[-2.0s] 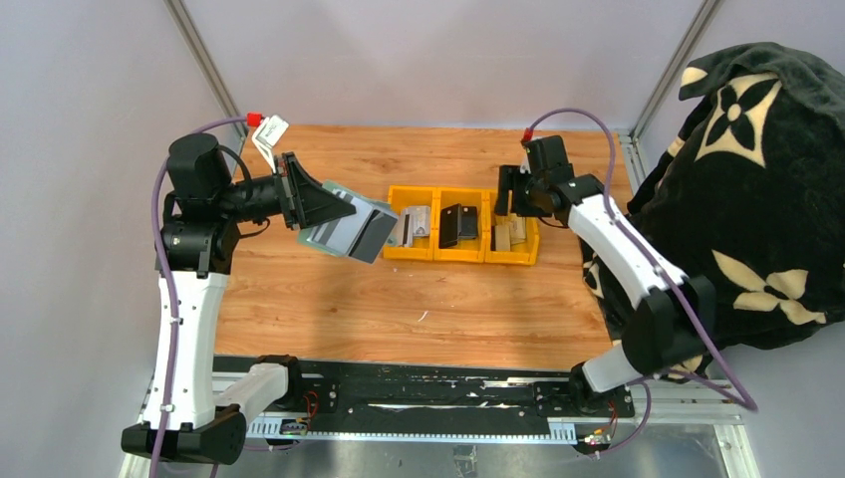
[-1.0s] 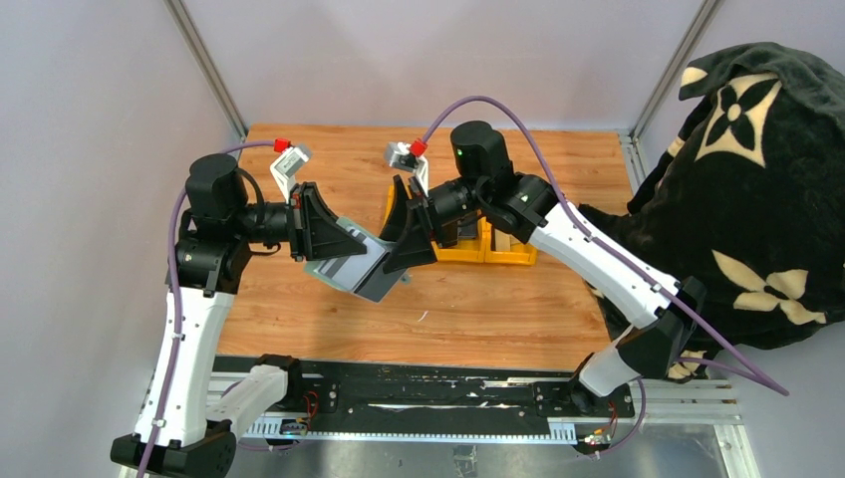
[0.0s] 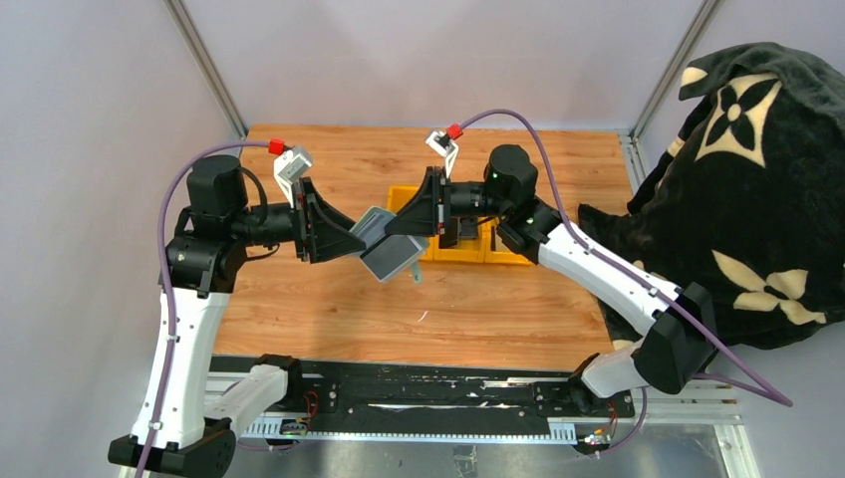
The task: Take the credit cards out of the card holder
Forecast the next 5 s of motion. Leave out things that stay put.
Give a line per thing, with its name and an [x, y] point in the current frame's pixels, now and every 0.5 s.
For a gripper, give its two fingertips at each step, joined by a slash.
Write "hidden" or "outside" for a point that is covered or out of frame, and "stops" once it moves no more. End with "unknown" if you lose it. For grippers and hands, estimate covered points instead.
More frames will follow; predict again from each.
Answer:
pale green card holder: [388, 244] [374, 240] [372, 258] [371, 258] [366, 239] [365, 234] [359, 237] [353, 245] stops
black credit card: [392, 256] [383, 260] [383, 277] [381, 278] [367, 264] [364, 257] [361, 245] [354, 250] stops
robot's left gripper: [362, 231]/[366, 242] [356, 239]/[357, 240] [361, 262]/[361, 264] [360, 254]/[368, 280] [362, 255]/[368, 287] [366, 261]/[367, 268] [357, 251]/[361, 256] [352, 258]/[357, 261] [353, 259]/[357, 263] [350, 257]/[358, 265] [354, 228]/[363, 249]
robot's right gripper: [385, 226]/[386, 224] [377, 232]/[379, 227] [371, 257]/[368, 242] [367, 242]/[367, 242] [379, 221]/[379, 221] [384, 216]/[384, 216] [371, 231]/[372, 219] [362, 239]/[363, 231] [357, 245]/[359, 233] [357, 227]/[357, 226] [372, 226]/[372, 225]

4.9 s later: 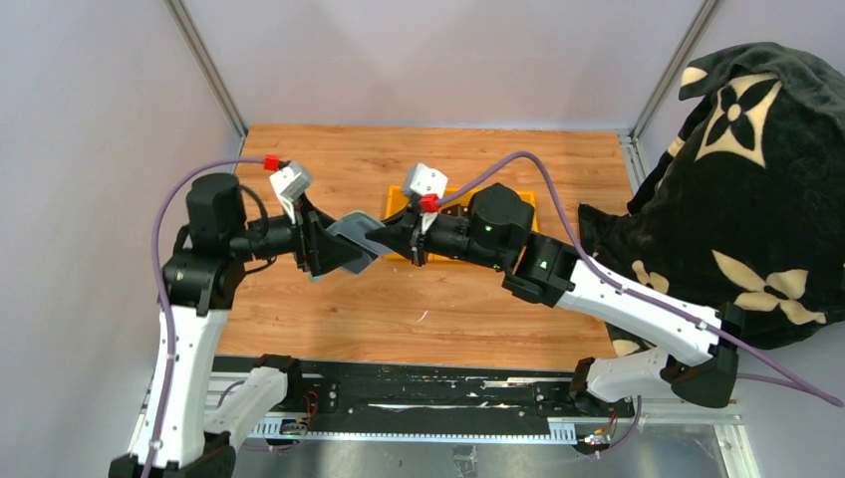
pale green card holder: [350, 243] [360, 233] [367, 224] [369, 224] [379, 220] [377, 236] [375, 242] [376, 242] [377, 244] stops
black credit card: [349, 252] [350, 243] [355, 234] [359, 235] [368, 227] [365, 239] [365, 243] [366, 244] [366, 247] stops
robot's left gripper: [352, 231]/[363, 250] [358, 221]/[364, 240] [361, 227]/[364, 246] [361, 228]/[363, 235] [367, 226]/[368, 230] [361, 238]/[366, 241] [361, 243]/[365, 245] [363, 244]/[367, 246] [364, 245]/[367, 247] stops
robot's right gripper: [366, 230]/[366, 229] [384, 219]/[384, 218] [393, 208]/[394, 207] [396, 208]/[396, 208] [412, 191]/[419, 186] [423, 191]/[431, 188] [382, 233]/[384, 232] [379, 241]/[380, 240] [376, 243]/[377, 243] [375, 246]/[375, 246] [387, 249]/[387, 249]

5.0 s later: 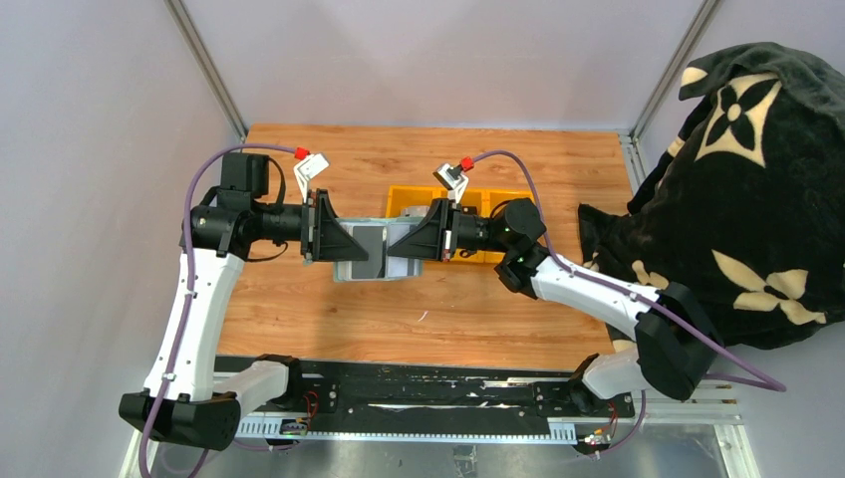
pale green card holder: [378, 250] [376, 248] [376, 249] [378, 252] [380, 252] [382, 252] [382, 248] [376, 239] [364, 236] stops
black credit card: [367, 252] [367, 251] [367, 251] [375, 255] [381, 256] [385, 254] [383, 251] [414, 231] [456, 217] [457, 222] [458, 224]
robot's left gripper: [368, 250]/[369, 253] [368, 249]/[369, 252] [368, 248]/[369, 254] [369, 251]/[368, 256] [369, 252]/[369, 255] [369, 250]/[369, 253] [369, 247]/[370, 250] [363, 238]/[365, 241] [351, 234]/[356, 238] [352, 237]/[356, 242] [354, 240]/[358, 245]
robot's right gripper: [388, 249]/[388, 249] [383, 251]/[382, 249] [379, 249]/[379, 249] [388, 252]/[388, 252] [393, 255]/[393, 255] [399, 256]/[398, 255] [391, 252]/[391, 252] [421, 233]/[421, 233] [462, 209]/[462, 209] [464, 219]/[464, 219] [447, 209]/[464, 211]

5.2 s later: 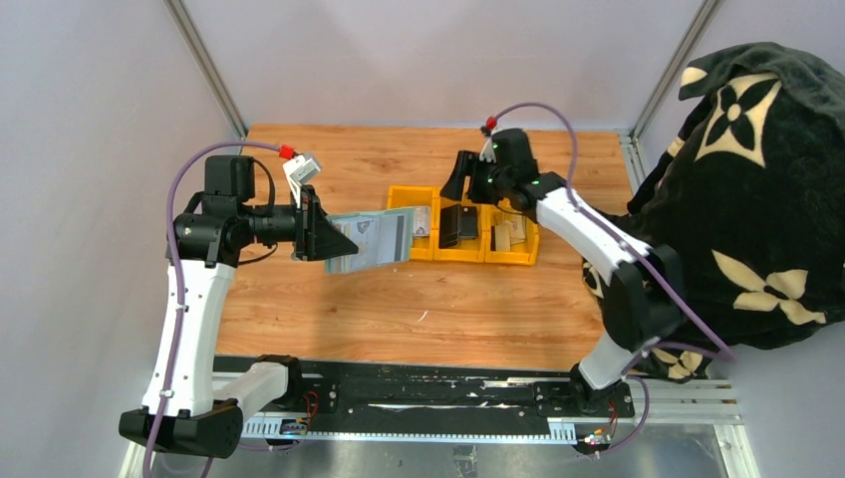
pale green card holder: [368, 240] [371, 247] [373, 252] [371, 251] [376, 250] [375, 251] [379, 256] [385, 259] [391, 259] stops
robot's left gripper: [355, 240]/[358, 246] [360, 247]/[362, 253] [357, 249]/[360, 255] [352, 243]/[356, 251] [352, 246]/[355, 254] [349, 239]/[353, 249] [346, 237]/[352, 248] [349, 234]/[357, 253] [335, 214]/[355, 248] [332, 207]/[353, 252] [354, 232]/[362, 268]
robot's right gripper: [441, 193]/[464, 195] [395, 222]/[393, 208] [382, 241]/[382, 238] [380, 238]/[380, 237] [383, 235]/[383, 235] [385, 239]/[385, 239] [389, 248]/[389, 247] [395, 252]/[395, 251] stops

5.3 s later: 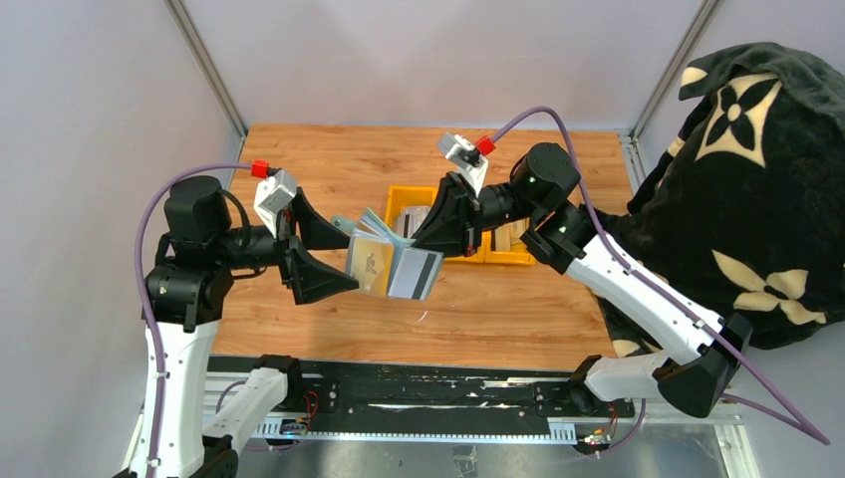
pale green card holder: [393, 259] [395, 269] [389, 271] [388, 275] [389, 268] [392, 256] [391, 260] [390, 265] [389, 269] [387, 274] [385, 276]
robot's left gripper: [355, 239]/[360, 278] [359, 241]/[363, 274] [363, 254]/[362, 285] [363, 262]/[360, 284] [361, 268]/[360, 275] [360, 255]/[362, 262] [356, 256]/[358, 264] [357, 255]/[359, 264] [359, 249]/[363, 287] [367, 268]/[360, 295] [367, 279]/[366, 285]
robot's right gripper: [402, 254]/[401, 254] [399, 266]/[399, 265] [396, 268]/[396, 268] [394, 268]/[394, 267] [397, 258]/[397, 257] [406, 239]/[400, 214] [402, 227]/[395, 196] [378, 263]/[367, 238] [368, 256]/[367, 253] [372, 266]/[370, 262] [365, 262]/[363, 258]

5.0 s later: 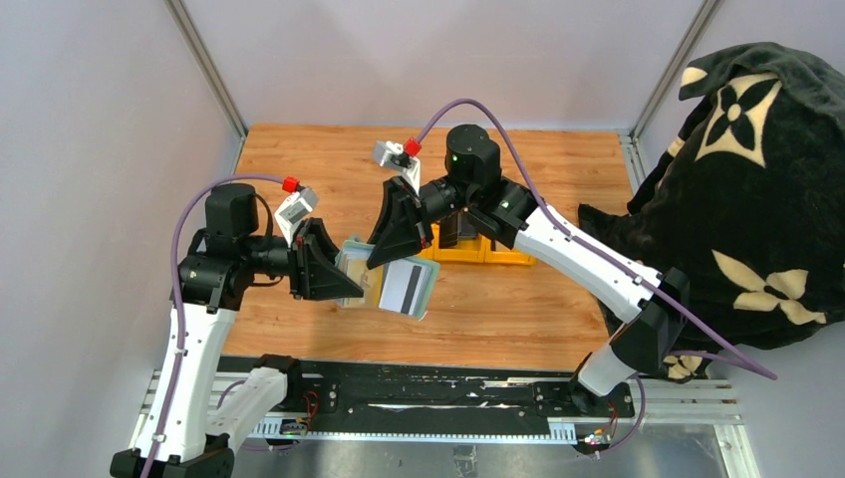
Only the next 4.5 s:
pale green card holder: [385, 279] [382, 248] [379, 221] [376, 222] [373, 223] [372, 226] [374, 227] [374, 226] [374, 222] [355, 212]
gold credit card: [363, 283] [364, 253] [366, 226] [363, 226] [360, 226] [363, 229] [367, 232] [367, 231] [399, 223] [431, 209]
robot's left gripper: [368, 279]/[365, 287] [367, 250]/[369, 254] [365, 227]/[367, 230] [367, 228]/[368, 231] [365, 229]/[368, 237] [368, 239]/[368, 244] [368, 240]/[368, 244] [368, 239]/[368, 243] [368, 236]/[368, 240] [350, 217]/[355, 220]
robot's right gripper: [365, 263]/[363, 260] [393, 212]/[396, 194] [383, 237]/[384, 229] [380, 234]/[381, 231] [375, 231]/[375, 231] [379, 237]/[379, 237] [383, 239]/[382, 235] [378, 233]/[378, 233] [410, 226]/[410, 226] [446, 210]/[446, 210]

